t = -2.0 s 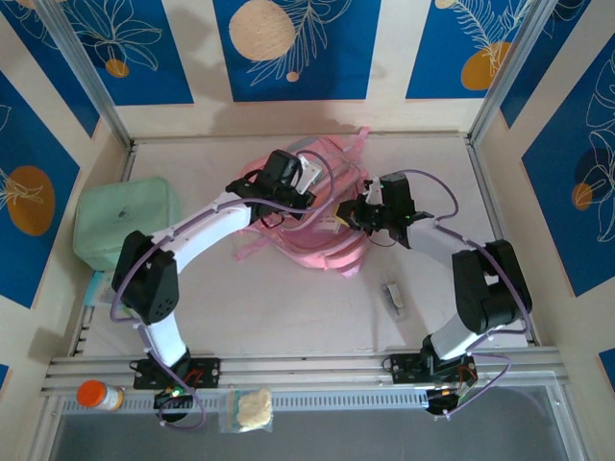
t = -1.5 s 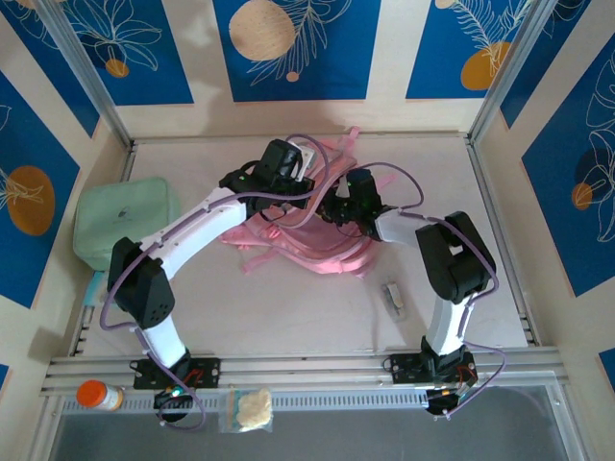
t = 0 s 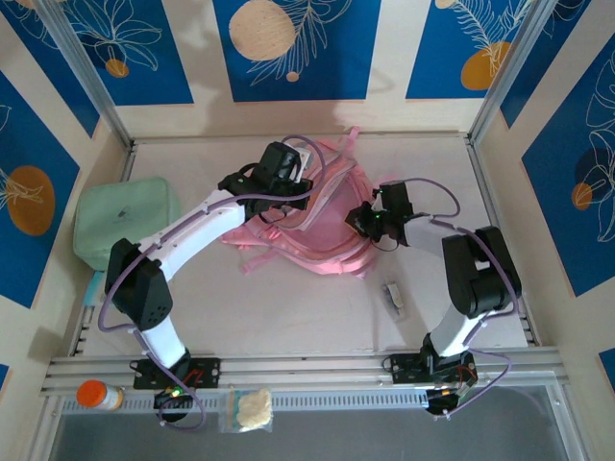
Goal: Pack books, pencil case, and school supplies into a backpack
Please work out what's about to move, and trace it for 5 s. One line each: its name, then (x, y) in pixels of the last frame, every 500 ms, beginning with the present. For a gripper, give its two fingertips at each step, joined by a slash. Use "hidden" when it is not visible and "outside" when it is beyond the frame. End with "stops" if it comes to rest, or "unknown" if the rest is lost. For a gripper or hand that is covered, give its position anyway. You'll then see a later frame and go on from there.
left gripper: (304, 200)/(307, 197) (301, 211)/(307, 205) (299, 222)/(307, 213) (294, 232)/(303, 220) (277, 237)/(287, 225) (263, 241)/(273, 229) (263, 240)/(272, 230) (263, 241)/(271, 232) (267, 240)/(271, 236) (269, 240)/(273, 236) (272, 244)/(275, 241)
right gripper: (347, 224)/(358, 235) (354, 223)/(364, 233) (361, 222)/(370, 231) (363, 225)/(371, 232) (346, 240)/(352, 247) (332, 252)/(337, 258) (332, 252)/(336, 258) (332, 252)/(337, 258) (332, 251)/(336, 257) (321, 249)/(326, 255) (306, 248)/(311, 256)

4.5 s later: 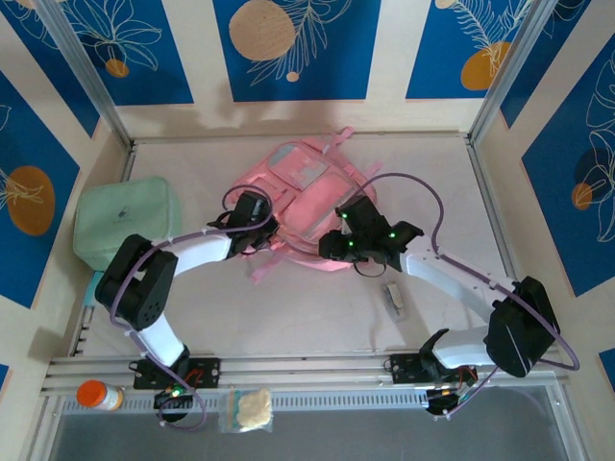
pink backpack: (307, 204) (312, 206) (317, 209) (319, 210) (319, 210) (319, 210) (319, 210) (319, 211) (318, 211) (316, 211) (312, 211)
left gripper: (269, 240)/(273, 236) (272, 244)/(275, 241) (275, 248)/(278, 245) (276, 250)/(279, 247) (276, 249)/(279, 246) (277, 249)/(280, 246) (277, 249)/(280, 246) (277, 249)/(280, 246) (277, 250)/(280, 247) (275, 248)/(278, 245) (272, 244)/(274, 242)
right gripper: (321, 249)/(326, 255) (306, 248)/(311, 256) (291, 248)/(295, 257) (286, 247)/(290, 257) (287, 247)/(291, 256) (289, 246)/(293, 256) (288, 245)/(293, 255) (289, 245)/(293, 253) (293, 246)/(295, 252) (299, 248)/(301, 253) (308, 251)/(310, 255)

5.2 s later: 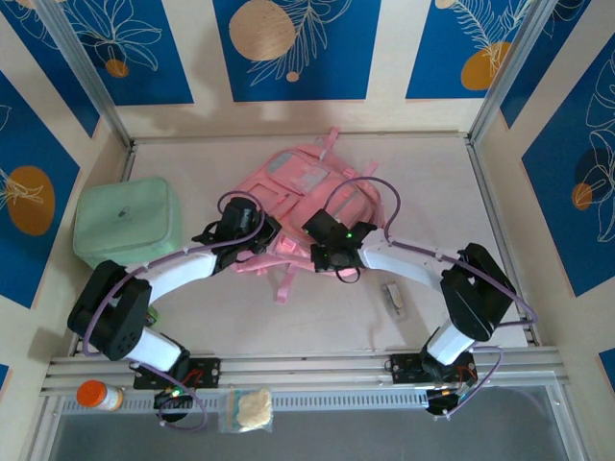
left gripper: (270, 243)/(273, 240) (267, 241)/(270, 239) (264, 240)/(268, 237) (258, 236)/(268, 225) (258, 235)/(268, 225) (258, 236)/(267, 226) (258, 236)/(267, 226) (263, 230)/(276, 218) (270, 246)/(286, 232) (292, 258)/(299, 250) (295, 255)/(298, 251)
right gripper: (312, 252)/(314, 256) (307, 251)/(309, 256) (312, 251)/(314, 258) (309, 249)/(314, 259) (291, 237)/(296, 248) (283, 237)/(287, 246) (286, 239)/(289, 245) (304, 243)/(307, 248) (303, 248)/(306, 253) stops

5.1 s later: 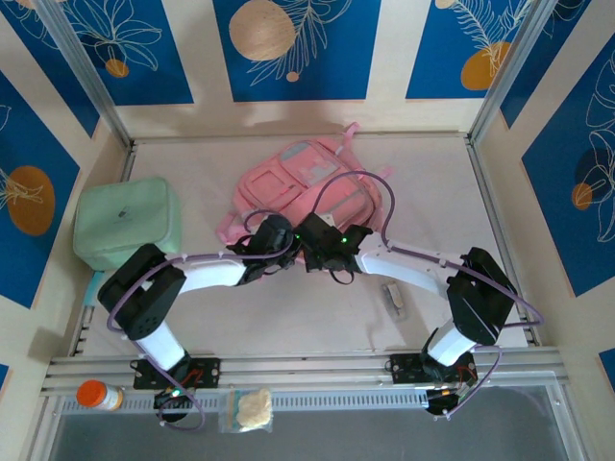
pink backpack: (308, 204) (299, 214) (296, 213) (294, 213) (294, 213) (294, 213) (294, 213) (293, 214) (290, 215) (278, 220) (270, 223)
left gripper: (295, 255)/(298, 251) (262, 243)/(265, 239) (242, 230)/(253, 221) (251, 260)/(260, 247) (268, 261)/(276, 246) (286, 260)/(293, 244) (288, 262)/(295, 246) (289, 262)/(294, 253) (280, 259)/(283, 253) (251, 262)/(254, 257) (233, 263)/(237, 258)
right gripper: (304, 250)/(307, 255) (319, 251)/(322, 255) (305, 249)/(308, 254) (301, 250)/(304, 254) (302, 250)/(305, 255) (303, 250)/(306, 255) (304, 250)/(307, 255) (303, 250)/(306, 255) (302, 251)/(305, 255) (312, 244)/(315, 249) (321, 227)/(323, 232)

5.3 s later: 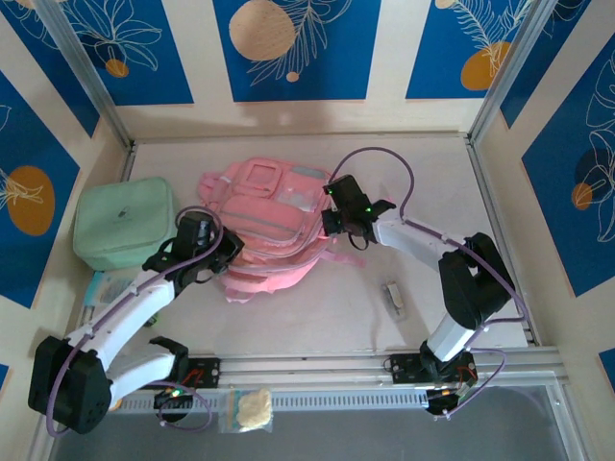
pink backpack: (269, 223) (269, 224) (268, 225) (268, 224) (276, 220) (292, 212) stops
left gripper: (229, 263)/(233, 258) (229, 265)/(234, 260) (230, 267)/(241, 257) (243, 262)/(254, 252) (251, 246)/(262, 236) (257, 229)/(269, 219) (295, 259)/(301, 247) (317, 239)/(313, 227) (313, 246)/(307, 233) (307, 248)/(302, 235) (310, 234)/(304, 222)
right gripper: (323, 219)/(325, 224) (325, 214)/(328, 219) (297, 209)/(306, 215) (299, 216)/(309, 219) (303, 220)/(314, 223) (310, 219)/(319, 224) (308, 217)/(316, 224) (310, 217)/(318, 225) (308, 218)/(316, 225) (305, 217)/(314, 225) (305, 213)/(314, 222)

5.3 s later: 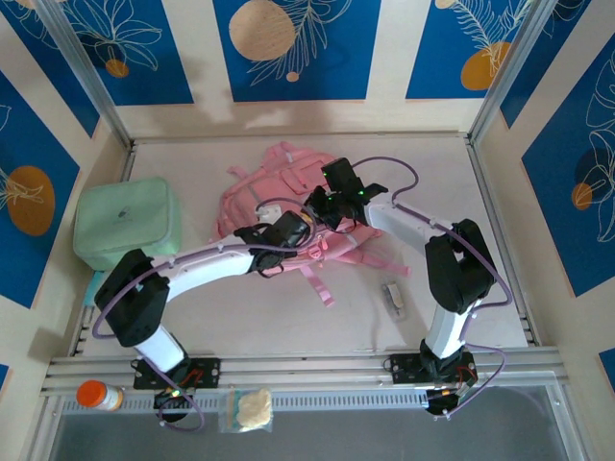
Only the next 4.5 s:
pink backpack: (289, 210) (291, 209) (292, 206) (285, 216) (284, 216) (284, 217) (292, 220) (293, 223) (298, 222) (301, 216)
left gripper: (311, 226)/(305, 214) (307, 226)/(303, 218) (285, 237)/(287, 231) (306, 244)/(307, 239) (305, 245)/(306, 241) (303, 248)/(305, 243) (286, 247)/(288, 243) (288, 251)/(289, 246) (275, 251)/(277, 246) (264, 246)/(266, 241)
right gripper: (305, 211)/(313, 220) (307, 211)/(316, 219) (308, 208)/(319, 215) (312, 198)/(328, 206) (315, 210)/(335, 221) (311, 222)/(328, 229) (322, 218)/(340, 229) (319, 226)/(338, 239) (333, 220)/(347, 226) (339, 210)/(354, 216)

